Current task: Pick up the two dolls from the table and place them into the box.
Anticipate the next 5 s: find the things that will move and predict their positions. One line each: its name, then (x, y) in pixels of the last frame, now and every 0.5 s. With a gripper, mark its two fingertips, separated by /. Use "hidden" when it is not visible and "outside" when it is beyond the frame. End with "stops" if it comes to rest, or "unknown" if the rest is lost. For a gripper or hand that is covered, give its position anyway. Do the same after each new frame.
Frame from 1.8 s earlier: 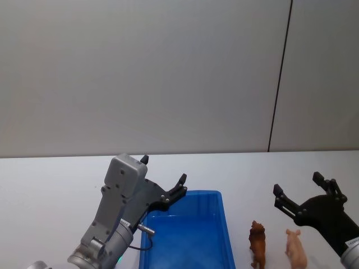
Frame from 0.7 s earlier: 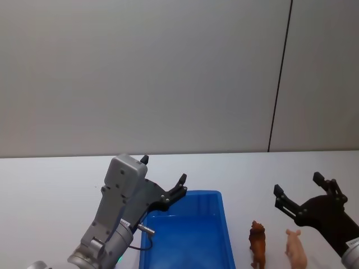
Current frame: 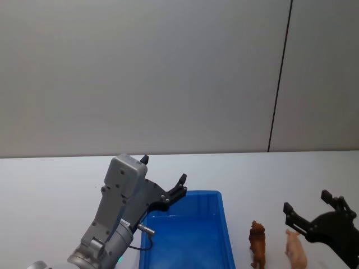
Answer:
pink toy pig: (296, 250) (296, 250) (296, 250) (296, 250) (296, 250) (294, 248) (295, 234) (283, 214) (250, 196) (210, 211) (179, 248)
robot's right gripper: (287, 207)/(322, 195) (293, 230)/(328, 219) (289, 247)/(323, 238) (287, 255)/(320, 247) (284, 258)/(317, 251) (286, 258)/(305, 254) (291, 247)/(303, 244) (286, 215)/(299, 211) (253, 193)/(266, 188) (210, 204)/(225, 195) (203, 208)/(231, 194)

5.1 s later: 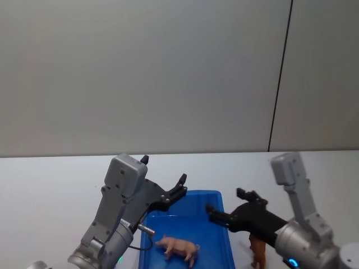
pink toy pig: (179, 248) (179, 248) (179, 248) (179, 248) (179, 248) (179, 248) (179, 248) (179, 248) (179, 248) (171, 259) (169, 261)
brown toy lion: (257, 243) (257, 243) (257, 243) (257, 243) (257, 243) (257, 243) (255, 235) (256, 211) (236, 192) (196, 237) (199, 237)
robot's right gripper: (208, 208)/(237, 193) (244, 213)/(275, 201) (255, 235)/(286, 225) (251, 249)/(281, 240) (244, 253)/(274, 245) (248, 253)/(266, 248) (255, 246)/(264, 243) (256, 221)/(265, 218) (236, 203)/(245, 199) (203, 213)/(221, 204) (211, 217)/(240, 203)

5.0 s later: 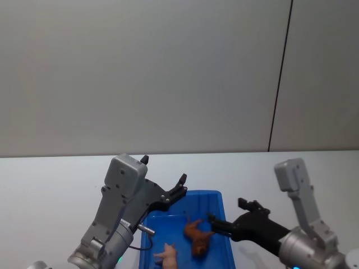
round blue toy: hidden hidden (104, 261) (104, 261) (104, 261) (104, 261) (104, 261) (104, 261) (102, 261) (105, 248) (127, 216)
robot's left gripper: (146, 156)/(182, 174) (146, 156)/(182, 174) (131, 162)/(167, 179) (103, 181)/(139, 196) (90, 207)/(126, 220) (82, 232)/(118, 244) (82, 243)/(116, 253) (84, 250)/(118, 259) (89, 252)/(115, 259) (97, 243)/(113, 248) (118, 206)/(131, 212)
robot's right gripper: (211, 217)/(240, 203) (235, 220)/(265, 206) (243, 222)/(273, 207) (245, 222)/(275, 207) stops

